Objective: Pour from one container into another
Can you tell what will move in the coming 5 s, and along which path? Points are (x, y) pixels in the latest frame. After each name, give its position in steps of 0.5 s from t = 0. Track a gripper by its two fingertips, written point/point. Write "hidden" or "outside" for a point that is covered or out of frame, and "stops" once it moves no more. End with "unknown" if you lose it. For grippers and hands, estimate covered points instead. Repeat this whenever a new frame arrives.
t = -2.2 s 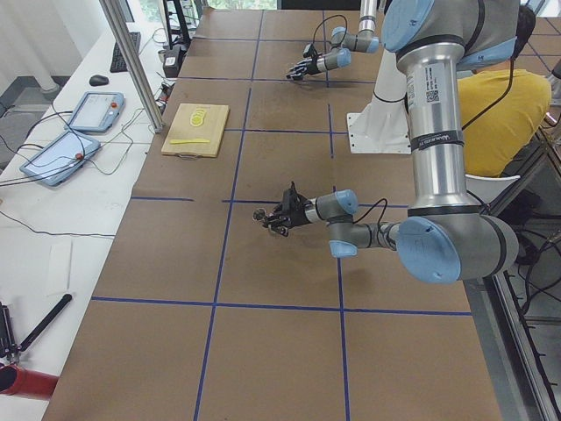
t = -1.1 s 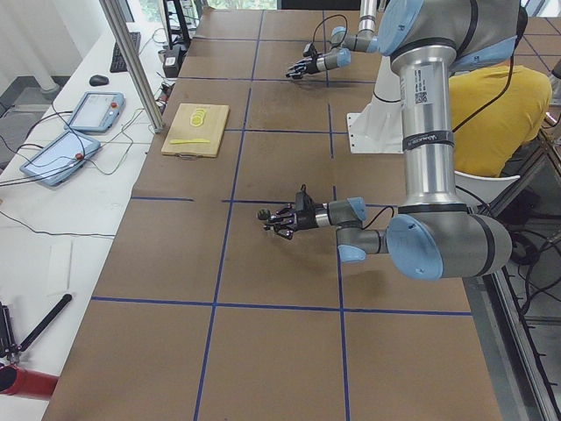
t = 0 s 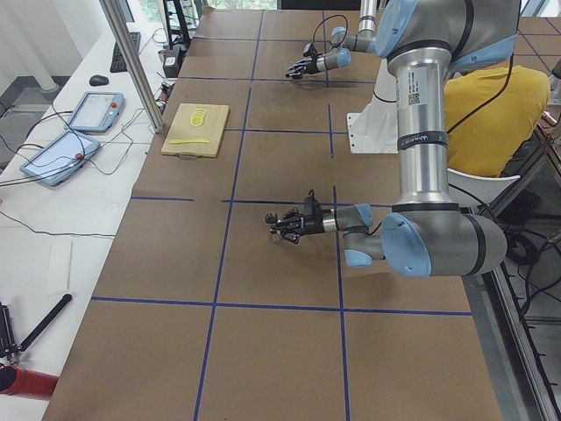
robot's left gripper: (270, 231)/(271, 226) (272, 231)/(272, 226) (273, 231)/(274, 226) (275, 235)/(277, 220) (278, 237)/(281, 217) (285, 236)/(288, 215) (296, 240)/(300, 218) (308, 251)/(313, 229) (291, 258)/(300, 237) (287, 254)/(299, 234) (288, 253)/(301, 230)

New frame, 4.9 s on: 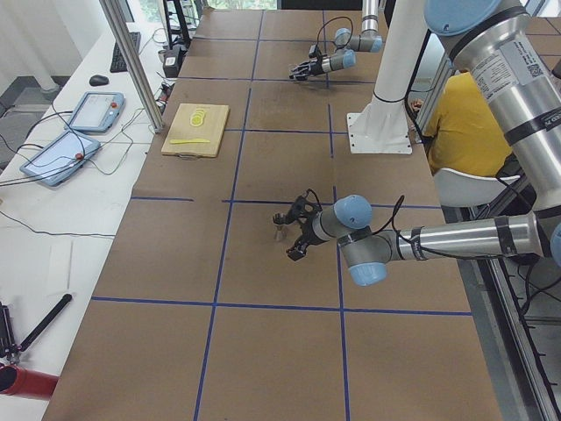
robot's left gripper: (289, 252)/(302, 230) (287, 253)/(300, 230) (286, 254)/(299, 230) (285, 254)/(298, 231) (284, 255)/(297, 231) (282, 257)/(294, 233) (272, 273)/(283, 248) (252, 294)/(266, 270) (231, 293)/(247, 266) (227, 264)/(239, 235) (262, 290)/(266, 258)
robot's right gripper: (290, 76)/(292, 71) (291, 76)/(293, 71) (292, 76)/(294, 71) (292, 78)/(295, 69) (297, 78)/(299, 67) (304, 69)/(305, 58) (304, 62)/(303, 51) (294, 53)/(293, 41) (286, 36)/(283, 26) (285, 16)/(280, 8) (292, 4)/outside

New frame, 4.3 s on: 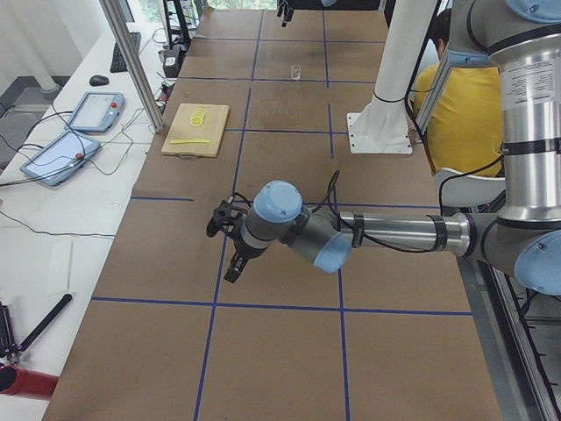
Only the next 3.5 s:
robot's left gripper: (228, 271)/(242, 243) (244, 274)/(251, 243) (272, 307)/(274, 275) (263, 296)/(268, 267) (267, 295)/(274, 266) (264, 293)/(273, 264) stops
robot's right gripper: (284, 24)/(280, 14) (290, 7)/(284, 1) (297, 4)/outside (297, 5)/outside (296, 6)/outside (296, 7)/(291, 0) stops

